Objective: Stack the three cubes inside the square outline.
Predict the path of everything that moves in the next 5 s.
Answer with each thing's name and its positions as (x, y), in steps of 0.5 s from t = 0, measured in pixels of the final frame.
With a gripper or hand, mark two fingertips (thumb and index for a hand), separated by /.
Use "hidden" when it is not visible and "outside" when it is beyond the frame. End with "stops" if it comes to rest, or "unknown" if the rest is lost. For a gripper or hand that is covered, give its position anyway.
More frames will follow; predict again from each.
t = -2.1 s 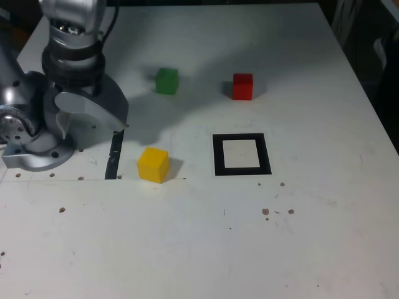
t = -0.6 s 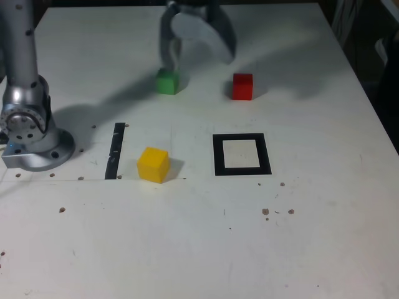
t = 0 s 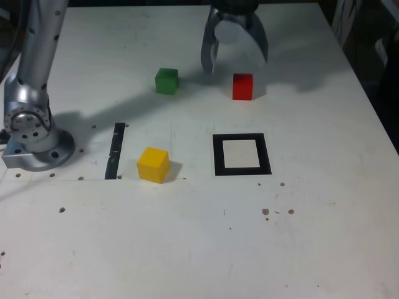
red cube: (243, 87) (243, 87) (243, 87) (239, 87) (235, 83) (230, 82) (236, 127) (238, 140) (239, 145) stops
gripper: (259, 76)/(215, 67) (260, 101)/(221, 92) (250, 94)/(228, 89) (239, 93)/(230, 91) (237, 83)/(229, 82) (231, 96)/(221, 95) (236, 134)/(227, 133) (237, 147)/(228, 146) (275, 152)/(226, 146) (260, 115)/(201, 105) (189, 169)/(133, 148)

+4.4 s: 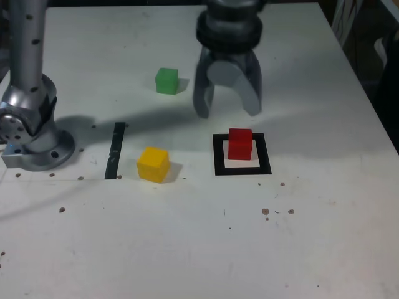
yellow cube: (153, 165) (153, 165) (153, 165) (153, 165) (151, 165) (148, 160) (168, 126) (202, 89) (232, 104) (242, 113) (239, 116)
gripper: (268, 118)/(210, 110) (191, 160)/(135, 139) (179, 177)/(130, 155) (173, 177)/(139, 162) (168, 177)/(145, 168) (154, 171)/(135, 163) (178, 141)/(158, 134) (229, 70)/(209, 68) (242, 118)/(222, 114) (246, 122)/(227, 119) (244, 127)/(225, 123)

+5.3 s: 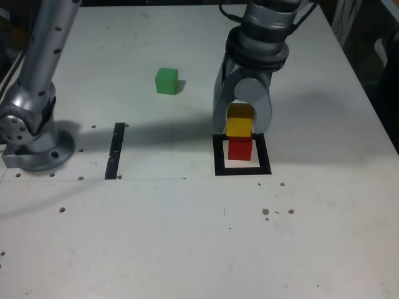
yellow cube: (240, 120) (241, 124) (241, 126) stops
green cube: (167, 81) (167, 81) (167, 81) (167, 81) (167, 81) (167, 81) (167, 81) (167, 81) (167, 81) (165, 81) (164, 73)
gripper: (245, 130)/(227, 127) (246, 135)/(228, 131) (269, 143)/(226, 133) (268, 121)/(216, 110) (206, 53)/(154, 38) (189, 72)/(145, 55) (191, 92)/(150, 75) (188, 99)/(155, 88) (171, 93)/(158, 88) (170, 94)/(157, 90) (166, 83)/(157, 81)

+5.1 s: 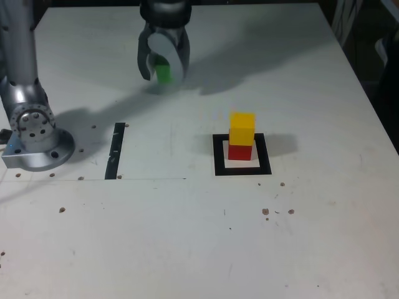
red cube: (240, 144) (240, 144) (240, 144) (209, 75) (206, 70) (203, 67) stops
yellow cube: (242, 128) (242, 128) (242, 128) (211, 61) (196, 95) (188, 116) stops
green cube: (165, 69) (168, 66) (225, 86) (238, 105) (252, 122) (267, 136) (279, 144) (280, 147) (282, 150) stops
human hand: outside outside (195, 113)/(233, 114) (199, 82)/(223, 69) (123, 67)/(141, 62) (77, 59)/(92, 59) outside outside outside outside outside
gripper: (168, 80)/(159, 78) (172, 80)/(161, 78) (226, 100)/(215, 98) (237, 118)/(226, 115) (241, 128)/(229, 124) (270, 148)/(257, 143) (296, 163)/(263, 151) (318, 155)/(263, 135) (246, 90)/(195, 71) (200, 27)/(151, 14) (202, 43)/(166, 48)

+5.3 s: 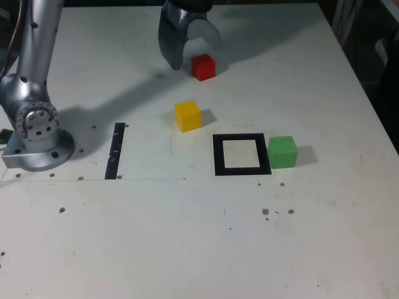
red cube: (203, 67) (203, 67) (203, 67) (202, 68) (212, 97) (225, 128) (233, 143) (235, 146) (237, 147) stops
gripper: (207, 60)/(174, 64) (215, 67)/(186, 71) (207, 72)/(192, 74) (201, 74)/(193, 75) (209, 65)/(200, 66) (227, 132)/(216, 131) (234, 149)/(222, 148) (254, 154)/(225, 150) (270, 143)/(218, 134) (213, 95)/(162, 97) (207, 113)/(161, 116)

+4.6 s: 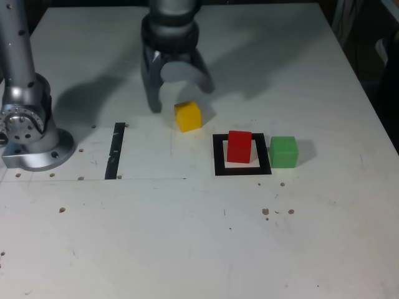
yellow cube: (188, 116) (188, 116) (188, 116) (188, 116) (212, 108) (230, 116) (236, 126) (238, 130) stops
gripper: (207, 100)/(158, 104) (209, 115)/(166, 117) (191, 122)/(173, 122) (185, 121)/(176, 121) (205, 102)/(194, 101) (234, 121)/(222, 119) (238, 131)/(225, 128) (242, 136)/(227, 133) (253, 137)/(227, 131) (265, 139)/(228, 132) (277, 131)/(222, 123)

